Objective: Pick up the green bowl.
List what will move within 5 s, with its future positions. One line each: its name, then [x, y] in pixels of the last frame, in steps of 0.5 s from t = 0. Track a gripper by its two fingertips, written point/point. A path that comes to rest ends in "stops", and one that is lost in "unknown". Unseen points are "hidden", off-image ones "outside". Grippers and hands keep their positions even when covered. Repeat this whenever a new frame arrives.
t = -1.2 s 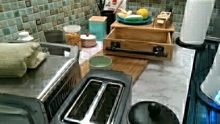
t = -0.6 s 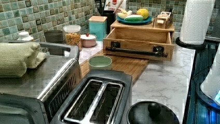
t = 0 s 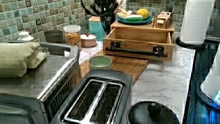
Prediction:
green bowl: [100, 65] [100, 65] [100, 65] [100, 65] [100, 65] [100, 65] [100, 65] [100, 65] [99, 64] [100, 62] [105, 50]
black robot gripper: [107, 34]/[109, 34] [107, 45]/[118, 44] [103, 51]/[123, 50] [100, 55]/[121, 55] [97, 60]/[117, 60] [97, 63]/[117, 63] [98, 66]/[118, 66] [102, 66]/[115, 67] [106, 66]/[111, 68] [109, 64]/[112, 66] [115, 51]/[117, 53]

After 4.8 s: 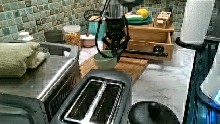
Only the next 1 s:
green bowl: [106, 60] [104, 36] [102, 12]
black robot gripper: [115, 61]/[118, 63] [114, 38]/[116, 39] [112, 14]/[114, 16]

